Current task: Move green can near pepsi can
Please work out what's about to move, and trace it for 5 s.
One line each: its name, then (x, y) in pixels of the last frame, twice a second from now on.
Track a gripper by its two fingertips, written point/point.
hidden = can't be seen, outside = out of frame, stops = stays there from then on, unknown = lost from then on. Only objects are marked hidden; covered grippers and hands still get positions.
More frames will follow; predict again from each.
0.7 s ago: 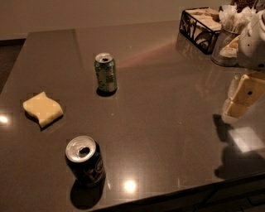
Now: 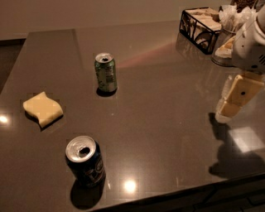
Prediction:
green soda can: (106, 73) (106, 73) (106, 73) (106, 73) (106, 73) (106, 73) (106, 73) (105, 75) (105, 78) (109, 84) (123, 99)
robot gripper: (220, 119)/(217, 53) (207, 117)/(208, 55) (194, 115)/(200, 57) (173, 106)/(180, 53) (143, 95)/(153, 47) (119, 87)/(131, 45) (103, 87)/(114, 49) (100, 86)/(109, 55) (98, 85)/(104, 61) (101, 89)/(105, 70) (116, 106)/(117, 82)

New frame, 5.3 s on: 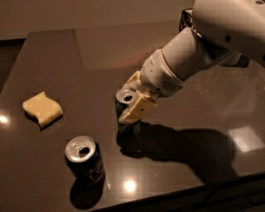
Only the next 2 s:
green soda can: (128, 112) (129, 129) (129, 135) (129, 135) (128, 133)
robot gripper: (122, 121)/(121, 95) (125, 140)/(120, 112) (125, 147)/(120, 118) (125, 147)/(120, 117) (125, 147)/(118, 114)

